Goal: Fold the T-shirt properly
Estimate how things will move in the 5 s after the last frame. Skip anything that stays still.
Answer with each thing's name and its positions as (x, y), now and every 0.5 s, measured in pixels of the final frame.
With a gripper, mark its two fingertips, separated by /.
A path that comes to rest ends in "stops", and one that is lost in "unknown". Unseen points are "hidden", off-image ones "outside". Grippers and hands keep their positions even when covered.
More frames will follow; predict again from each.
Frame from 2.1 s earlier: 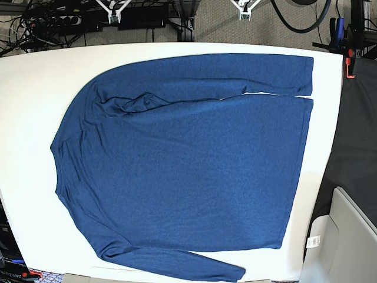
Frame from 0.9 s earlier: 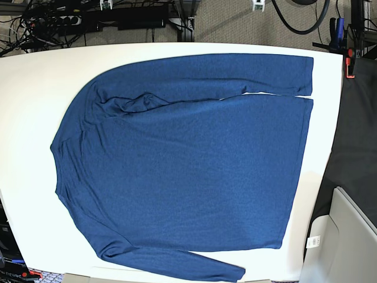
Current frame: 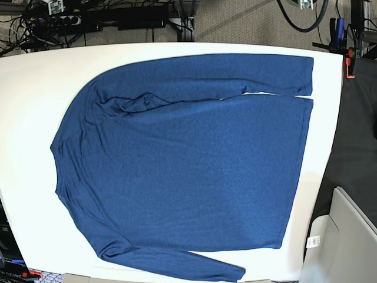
robot's left gripper: (300, 2)/(300, 2) (312, 38)/(311, 38) (305, 72)/(305, 72) (318, 78)/(306, 81) (320, 69)/(308, 74) (307, 66)/(296, 72) (283, 70)/(282, 70) (285, 70)/(284, 70) (285, 70)/(284, 70) (286, 69)/(285, 69) (289, 51)/(288, 51)
robot's right gripper: (59, 8)/(58, 8) (45, 35)/(44, 35) (56, 56)/(55, 57) (55, 74)/(41, 77) (54, 81)/(40, 84) (54, 81)/(41, 83) (54, 77)/(41, 79) (85, 84)/(69, 83) (95, 97)/(84, 92) (81, 85)/(80, 85) (74, 60)/(73, 60)

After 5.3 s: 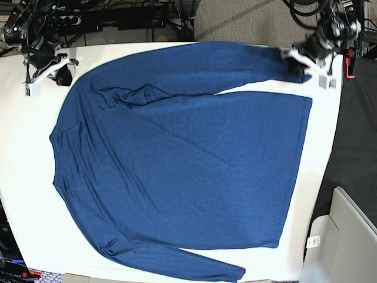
blue long-sleeved T-shirt: (178, 156) (178, 159) (177, 160) (178, 160) (178, 159) (169, 155) (164, 163) stops
robot's left gripper: (293, 75)/(292, 75) (294, 97)/(293, 97) (294, 96)/(293, 96) (293, 94)/(292, 94) (293, 94)/(292, 94) (294, 81)/(293, 81) (299, 126)/(298, 126) (291, 112)/(289, 113) (307, 86)/(298, 88) (292, 85)/(283, 88) (282, 99)/(275, 103)
robot's right gripper: (71, 81)/(71, 81) (70, 80)/(63, 80) (80, 98)/(73, 96) (91, 105)/(84, 103) (88, 93)/(87, 93) (65, 69)/(64, 69) (66, 104)/(65, 104) (74, 103)/(73, 102) stops

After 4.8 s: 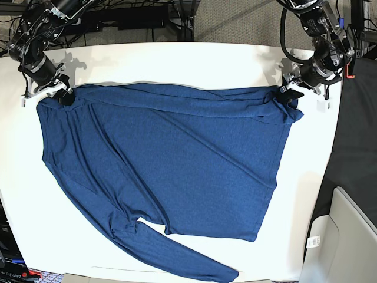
blue long-sleeved T-shirt: (163, 163) (163, 163) (167, 155) (175, 147) (171, 166) (169, 175) stops
robot's left gripper: (287, 93)/(279, 97) (278, 100)/(277, 100) (294, 83)/(293, 83) (313, 79)/(312, 79) (312, 133)/(312, 133) (299, 143)/(299, 143) (288, 144)/(288, 145) (297, 129)/(291, 134) (306, 111)/(300, 116) (290, 118)/(286, 123) (279, 125)/(279, 126)
robot's right gripper: (74, 100)/(73, 99) (74, 100)/(73, 100) (78, 90)/(77, 90) (76, 95)/(75, 95) (64, 127)/(63, 127) (67, 145)/(66, 144) (68, 153)/(67, 153) (70, 144)/(61, 139) (60, 132)/(49, 125) (62, 131)/(51, 125) (63, 127)/(52, 120)

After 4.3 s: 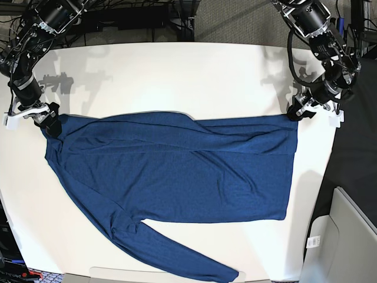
blue long-sleeved T-shirt: (169, 176) (169, 176) (169, 176) (168, 176) (169, 169) (171, 151) (174, 136) (175, 124) (170, 122) (166, 120) (166, 120)
robot's left gripper: (294, 112)/(289, 117) (282, 124)/(278, 129) (285, 123)/(284, 123) (285, 122)/(285, 123) (296, 114)/(295, 115) (303, 90)/(303, 90) (310, 69)/(309, 69) (311, 69)/(309, 70) (315, 66)/(309, 68) (315, 66)/(309, 69) (323, 92)/(315, 94)
robot's right gripper: (61, 132)/(50, 125) (63, 130)/(52, 124) (63, 121)/(51, 115) (72, 131)/(62, 124) (70, 118)/(70, 118) (71, 93)/(71, 92) (71, 69)/(70, 69) (69, 65)/(68, 65) (64, 62)/(63, 61) (69, 64)/(61, 58) (62, 53)/(52, 50)

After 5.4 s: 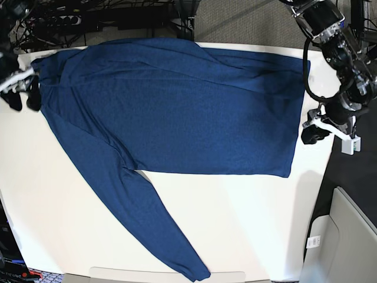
blue long-sleeved T-shirt: (166, 120) (166, 120) (166, 120) (166, 120) (165, 119) (165, 119) (165, 116) (166, 115) (167, 114) (166, 111) (162, 102)
robot's left gripper: (311, 137)/(304, 139) (290, 166)/(282, 169) (292, 176)/(283, 180) (280, 169)/(271, 173) (267, 167)/(267, 167) (275, 170)/(274, 171) (288, 161)/(287, 161) (288, 154)/(287, 154) (288, 154)/(287, 154) (293, 148)/(292, 148) (297, 132)/(296, 132)
robot's right gripper: (40, 106)/(24, 106) (50, 157)/(34, 158) (53, 180)/(38, 179) (53, 180)/(38, 180) (55, 180)/(40, 180) (67, 180)/(51, 182) (83, 183)/(66, 186) (96, 168)/(81, 171) (107, 169)/(106, 169) (86, 160)/(85, 160) (68, 126)/(67, 126)

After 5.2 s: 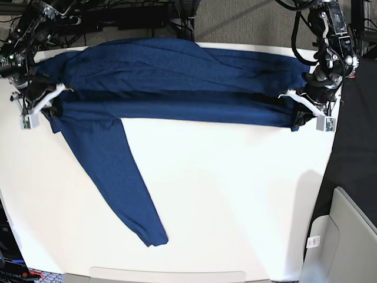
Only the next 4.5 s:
blue long-sleeved T-shirt: (160, 96) (158, 93) (158, 93) (158, 94) (158, 94) (158, 94) (158, 93) (160, 91) (162, 88) (165, 86)
robot's left gripper: (295, 123)/(294, 122) (293, 105)/(290, 105) (310, 111)/(301, 111) (308, 111)/(300, 111) stops
robot's right gripper: (61, 111)/(60, 111) (62, 107)/(60, 107) (55, 109)/(54, 109) (56, 116)/(38, 118) (77, 177)/(60, 179) (103, 173)/(88, 176) (112, 173)/(111, 173) (107, 160)/(106, 160) (139, 120)/(138, 120) (177, 95)/(176, 95)

